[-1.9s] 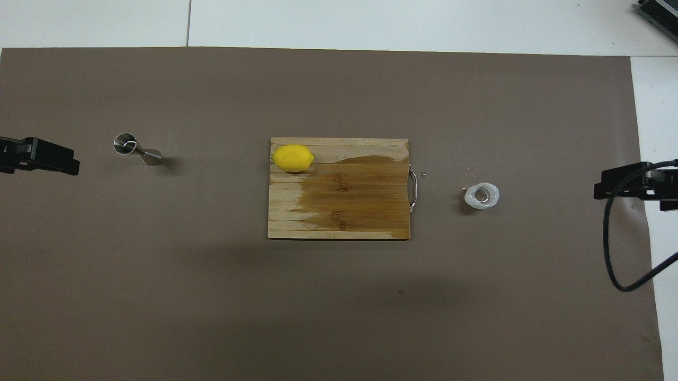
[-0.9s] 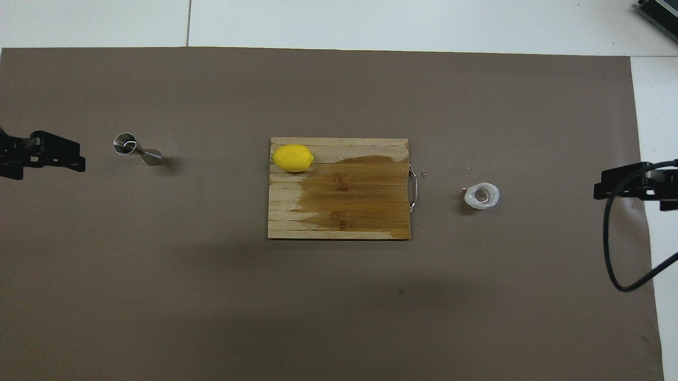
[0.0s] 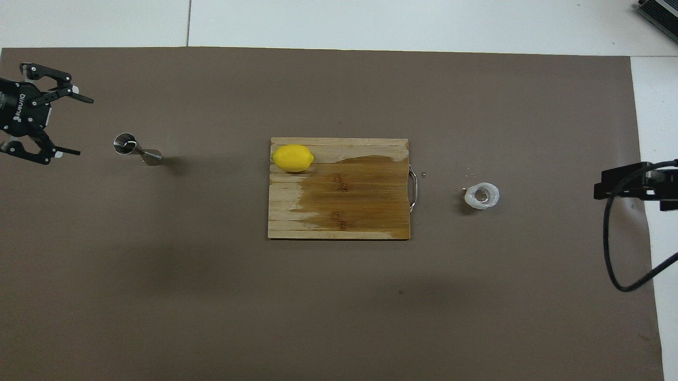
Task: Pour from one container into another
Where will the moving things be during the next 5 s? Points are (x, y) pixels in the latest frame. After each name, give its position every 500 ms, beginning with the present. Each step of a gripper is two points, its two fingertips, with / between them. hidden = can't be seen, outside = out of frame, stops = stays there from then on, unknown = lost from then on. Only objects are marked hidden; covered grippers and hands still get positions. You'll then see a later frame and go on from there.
steel jigger: (137, 149) (137, 149) (137, 149) (137, 149) (137, 149) (137, 149) (136, 148) (132, 137) (204, 127) (280, 137) (324, 157)
robot's left gripper: (84, 101)/(72, 149) (85, 100)/(82, 142) (87, 108)/(91, 146) (121, 140)/(129, 175) (127, 143)/(140, 177) (134, 136)/(151, 168) (139, 140)/(148, 154) (135, 132)/(140, 141) (201, 119)/(206, 129) (285, 125)/(292, 133) (330, 155)/(337, 163)

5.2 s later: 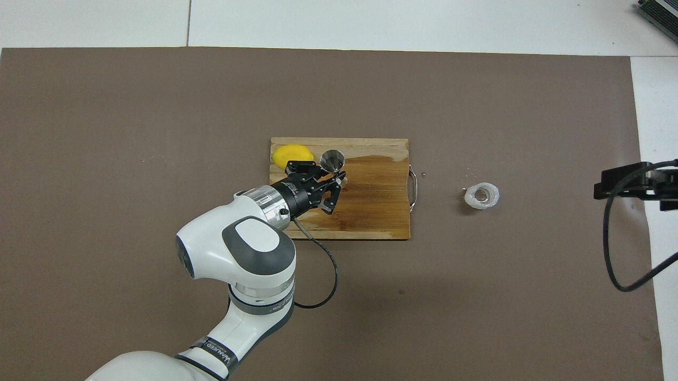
steel jigger: (335, 166) (347, 171) (354, 177) (356, 182) (359, 186) (349, 179) stops
robot's left gripper: (334, 162)/(341, 169) (344, 164)/(350, 171) (355, 167)/(359, 176) (364, 170)/(366, 179) (356, 172)/(358, 182) (347, 168)/(352, 177) (342, 166)/(352, 182) (326, 145)/(350, 178) (332, 135)/(360, 170) (344, 115)/(368, 157) (350, 107)/(363, 152)
robot's right gripper: (662, 202)/(600, 192) (662, 202)/(600, 192) (662, 202)/(600, 192) (662, 202)/(600, 192) (662, 202)/(600, 192) (654, 202)/(591, 193) (656, 203)/(594, 193) (658, 203)/(596, 193) outside/(635, 200) outside/(654, 202) (632, 163)/(610, 207)

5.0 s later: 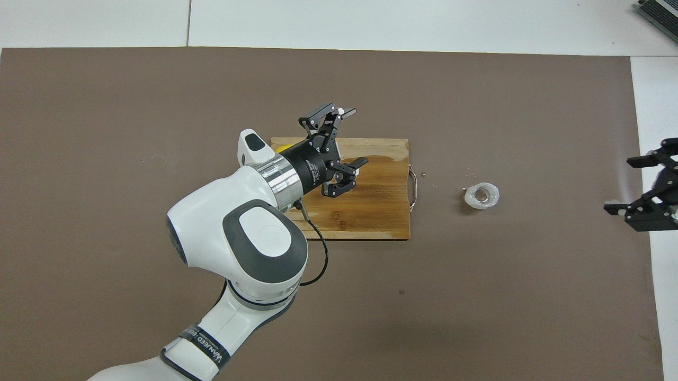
small clear cup: (482, 196) (482, 196) (482, 196) (482, 196) (481, 197) (481, 198) (467, 183) (446, 161) (400, 151) (376, 158) hidden
robot's left gripper: (350, 106)/(363, 152) (353, 104)/(344, 148) (286, 108)/(249, 133) (195, 141)/(147, 152) (112, 168)/(60, 170) (73, 169)/(15, 169) (65, 173)/(8, 172) stops
robot's right gripper: (630, 164)/(609, 207) (568, 159)/(563, 201) (518, 170)/(515, 209) (485, 186)/(485, 223) (483, 184)/(483, 220) (473, 181)/(474, 215) (467, 176)/(467, 195) (436, 153)/(435, 173) (396, 143)/(394, 165) (379, 147)/(378, 169) (375, 146)/(376, 168)

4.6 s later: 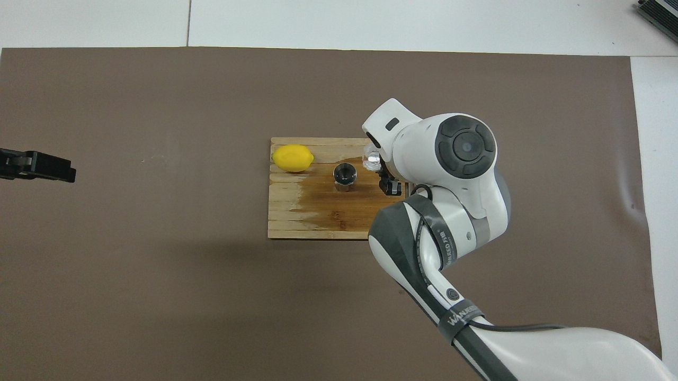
small clear cup: (374, 159) hidden hidden hidden hidden hidden hidden hidden (404, 147) (457, 156) (488, 183)
robot's right gripper: (380, 146)/(380, 168) (374, 146)/(376, 168) (366, 149)/(369, 170) (367, 147)/(371, 169) (366, 148)/(370, 169) (366, 148)/(370, 170) (367, 147)/(370, 169) (359, 150)/(361, 173) (403, 125)/(401, 148) (454, 148)/(452, 169) (477, 173)/(475, 193)

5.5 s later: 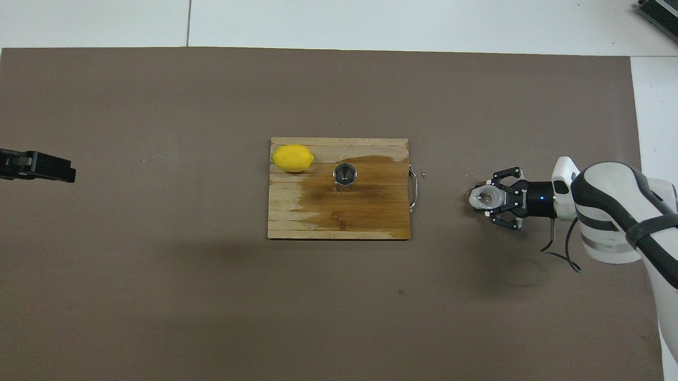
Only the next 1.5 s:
robot's right gripper: (475, 187)/(475, 206) (486, 169)/(484, 207) (497, 176)/(489, 212) (529, 190)/(504, 217)

